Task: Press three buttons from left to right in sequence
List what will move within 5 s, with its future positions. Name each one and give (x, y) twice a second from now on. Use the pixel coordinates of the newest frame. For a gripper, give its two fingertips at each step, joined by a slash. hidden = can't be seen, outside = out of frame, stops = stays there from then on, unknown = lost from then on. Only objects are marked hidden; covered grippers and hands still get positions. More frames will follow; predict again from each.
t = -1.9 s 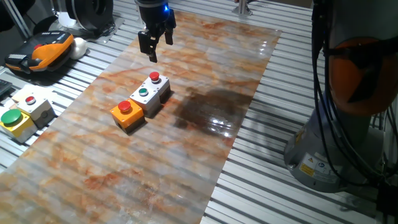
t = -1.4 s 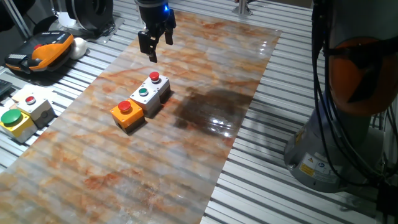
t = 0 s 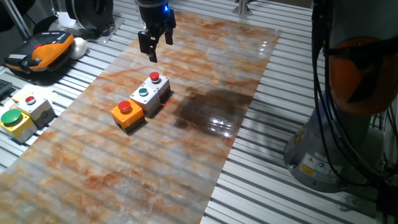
black two-finger gripper: (154, 62)/(170, 44) (154, 62)/(170, 44) (155, 61)/(169, 49) (159, 58)/(164, 54) (159, 57)/(161, 55) (155, 56)/(157, 55) (149, 57)/(151, 57) (149, 64)/(152, 63) (151, 68)/(153, 67) (152, 73)/(155, 72) (153, 76)/(156, 75)

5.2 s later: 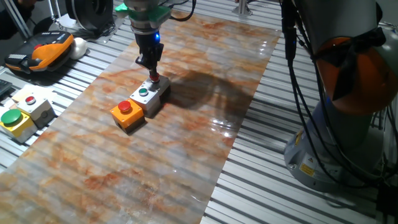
black two-finger gripper: (154, 77)/(156, 76) (154, 78)/(156, 77) (147, 74)/(151, 72) (143, 78)/(150, 74) (143, 83)/(153, 77) (144, 86)/(159, 79) (147, 87)/(163, 81) (145, 89)/(164, 83) (143, 91)/(165, 84) stops

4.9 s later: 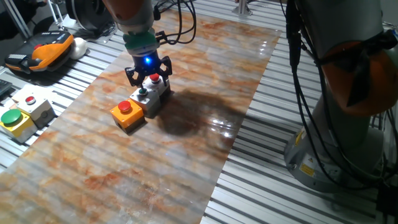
black two-finger gripper: (143, 92)/(165, 86) (143, 93)/(165, 87) (142, 92)/(164, 86) (138, 91)/(158, 85) (134, 90)/(143, 86) (126, 96)/(128, 95) (124, 104)/(126, 103) (123, 107)/(126, 106) (124, 108)/(127, 107) (128, 98)/(131, 98) (131, 95)/(133, 94)

